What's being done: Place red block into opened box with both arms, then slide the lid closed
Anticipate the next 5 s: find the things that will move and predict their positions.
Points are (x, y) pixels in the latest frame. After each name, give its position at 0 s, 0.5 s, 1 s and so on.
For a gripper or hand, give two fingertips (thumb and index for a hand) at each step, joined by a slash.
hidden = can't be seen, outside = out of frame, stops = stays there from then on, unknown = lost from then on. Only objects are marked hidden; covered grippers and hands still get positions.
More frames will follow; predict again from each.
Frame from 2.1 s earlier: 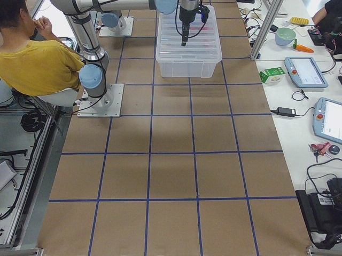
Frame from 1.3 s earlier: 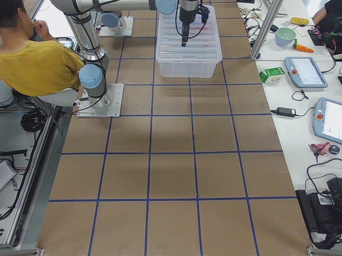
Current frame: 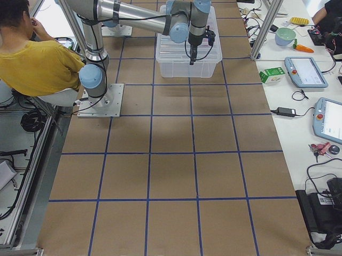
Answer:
clear plastic box lid: (189, 33) (189, 34) (189, 35) (189, 38) (190, 42) (190, 46) (191, 48) stops
person's hand: (32, 26)/(31, 18) (44, 34)/(45, 28) (57, 42)/(59, 38) (63, 46)/(65, 43) (67, 49)/(69, 46) (70, 52)/(72, 49) (72, 54)/(75, 51) (73, 55)/(75, 52) stops
robot's right gripper: (191, 54)/(191, 64) (189, 58)/(189, 68) (190, 61)/(189, 72) (191, 66)/(191, 77) (193, 72)/(193, 83) (193, 76)/(193, 87) (193, 79)/(194, 90) (194, 79)/(194, 91) (194, 80)/(194, 92) (195, 72)/(196, 84) (190, 50)/(189, 62)

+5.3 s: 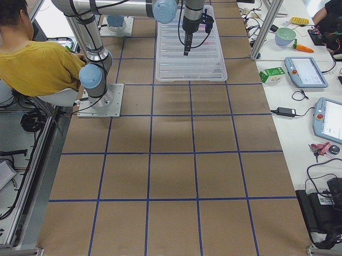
person's hand: (74, 55)/(77, 54) (73, 53)/(76, 50) (72, 51)/(75, 47) (71, 48)/(74, 43) (72, 44)/(72, 38) (73, 40)/(71, 34) (73, 46)/(73, 40) (73, 50)/(74, 45) (72, 51)/(74, 47) (71, 52)/(73, 49) (71, 53)/(73, 51)
robot's left gripper: outside outside outside (187, 5)/(184, 9) (186, 10)/(183, 14) (186, 12)/(184, 15) (187, 11)/(186, 13) outside outside (186, 2)/(186, 5) (183, 15)/(183, 18)
robot's right gripper: (187, 43)/(186, 55) (184, 39)/(184, 50) (182, 38)/(182, 49) (180, 39)/(180, 49) stops

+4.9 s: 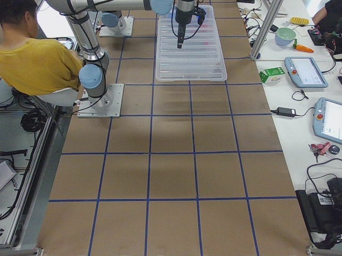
person's hand: (71, 53)/(73, 51) outside outside outside (43, 34)/(50, 29) (43, 33)/(48, 28) (42, 33)/(45, 28) (41, 33)/(43, 27) outside outside outside
robot's left gripper: (184, 13)/(184, 16) (181, 19)/(181, 22) (180, 22)/(181, 25) (180, 25)/(180, 27) (179, 26)/(179, 29) (179, 28)/(179, 30) (179, 27)/(179, 31) (182, 20)/(182, 26) (185, 4)/(186, 10) outside outside
robot's right gripper: (180, 38)/(179, 48) (180, 38)/(179, 48) (180, 38)/(179, 48) (180, 38)/(179, 48) (180, 38)/(179, 48) (180, 38)/(179, 48) (181, 39)/(180, 49) (181, 41)/(180, 51) (183, 45)/(181, 55) (186, 56)/(184, 67) (187, 75)/(187, 87)

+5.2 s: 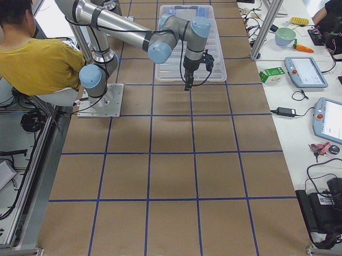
clear plastic box lid: (191, 50) (191, 50) (190, 49) (190, 46) (190, 43) (189, 39) (189, 35) stops
robot's right gripper: (186, 78)/(187, 90) (186, 83)/(186, 96) (185, 83)/(185, 95) (185, 80)/(185, 92) (186, 74)/(185, 86) (185, 68)/(185, 79) (184, 65)/(184, 75) (184, 63)/(183, 74) (184, 63)/(183, 73) (189, 56)/(189, 66) (187, 42)/(187, 53)

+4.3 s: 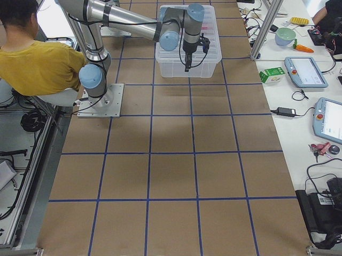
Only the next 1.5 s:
robot's right gripper: (186, 60)/(186, 71) (189, 45)/(189, 56) (184, 39)/(184, 50) (181, 39)/(180, 50)

